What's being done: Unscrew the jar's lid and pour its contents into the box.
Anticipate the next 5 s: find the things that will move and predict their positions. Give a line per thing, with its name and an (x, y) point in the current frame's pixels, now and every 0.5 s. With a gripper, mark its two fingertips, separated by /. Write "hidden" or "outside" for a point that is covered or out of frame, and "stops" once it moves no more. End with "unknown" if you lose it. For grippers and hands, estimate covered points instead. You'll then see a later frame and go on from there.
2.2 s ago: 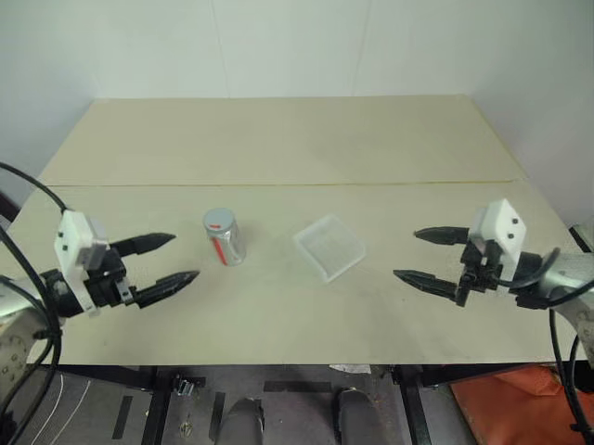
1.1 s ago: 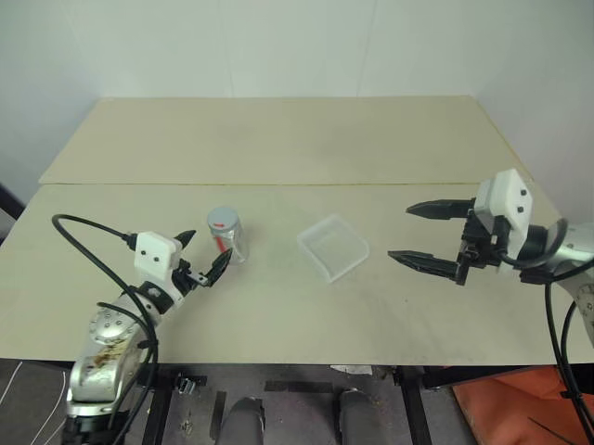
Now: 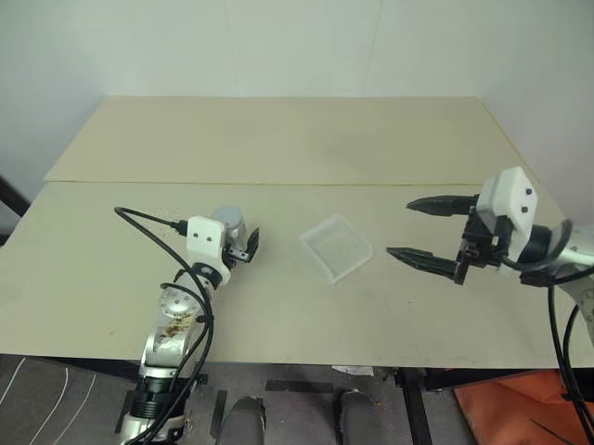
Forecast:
silver jar with red stripe: (231, 238) (251, 232) (274, 223) (293, 217) (287, 224) (280, 230) (283, 231) (283, 216) (274, 216) (262, 215) (272, 212)
grey lid with red mark: (226, 219) (247, 210) (272, 198) (291, 189) (285, 195) (279, 201) (281, 203) (280, 189) (270, 188) (256, 186) (267, 183)
left gripper: (217, 220)/(258, 226) (247, 212)/(274, 223) (281, 203)/(296, 222) (307, 196)/(313, 221) (302, 204)/(306, 230) (297, 212)/(300, 238) (299, 213)/(302, 239) (298, 196)/(303, 221) (289, 196)/(294, 220) (276, 195)/(282, 219) (287, 191)/(293, 215)
right gripper: (406, 206)/(385, 248) (375, 190)/(353, 231) (333, 173)/(310, 211) (299, 162)/(276, 198) (282, 172)/(274, 210) (266, 182)/(272, 222) (278, 176)/(283, 226) (301, 163)/(282, 208) (287, 158)/(266, 196) (301, 160)/(282, 196) (304, 154)/(286, 197)

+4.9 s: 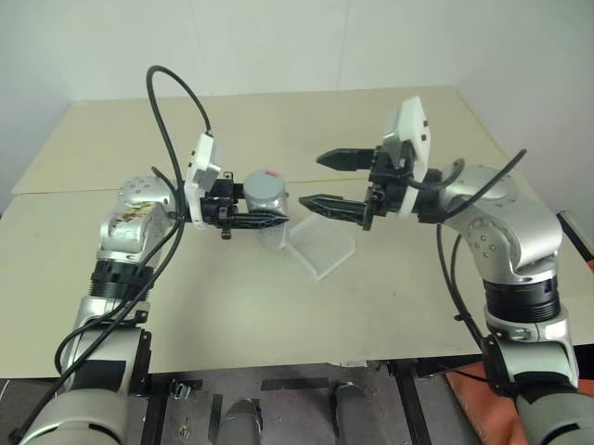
right gripper: (316, 160)/(298, 199) (286, 156)/(265, 195) (264, 159)/(239, 193) (289, 161)/(265, 194) (307, 162)/(284, 195) (276, 160)/(252, 197) (269, 161)/(244, 197) (273, 166)/(250, 203) (267, 169)/(245, 207) (259, 166)/(237, 202) (266, 168)/(251, 194)

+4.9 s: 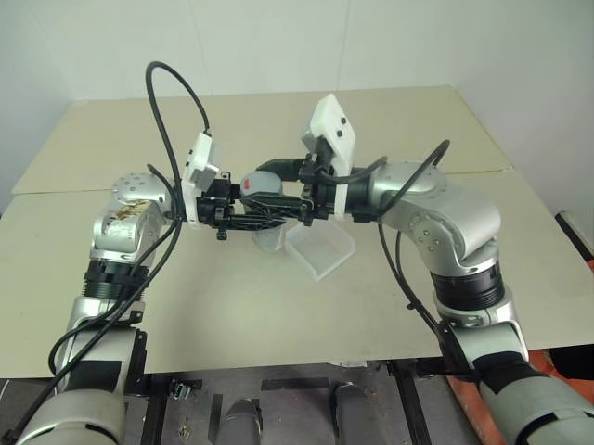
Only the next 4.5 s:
silver jar with red stripe: (265, 217) (263, 220) (256, 212) (268, 175) (331, 177) (326, 190) (294, 180) (264, 214) (254, 220) (254, 220)
grey lid with red mark: (261, 187) (320, 168) (378, 226) (396, 254) (408, 259) (409, 259) (406, 258) (399, 255) stops
left gripper: (280, 197)/(286, 222) (278, 201)/(283, 226) (271, 193)/(278, 216) (271, 152)/(285, 181) (346, 170)/(354, 184) (337, 184)/(348, 197) (293, 167)/(314, 185) (255, 197)/(282, 209) (243, 204)/(278, 220) (212, 216)/(237, 248)
right gripper: (254, 171)/(239, 198) (313, 156)/(298, 175) (369, 217)/(358, 227) (394, 221)/(371, 240) (383, 217)/(361, 243) (379, 210)/(357, 239) (380, 206)/(356, 235) (381, 208)/(358, 238) (387, 210)/(365, 241) (407, 222)/(384, 253)

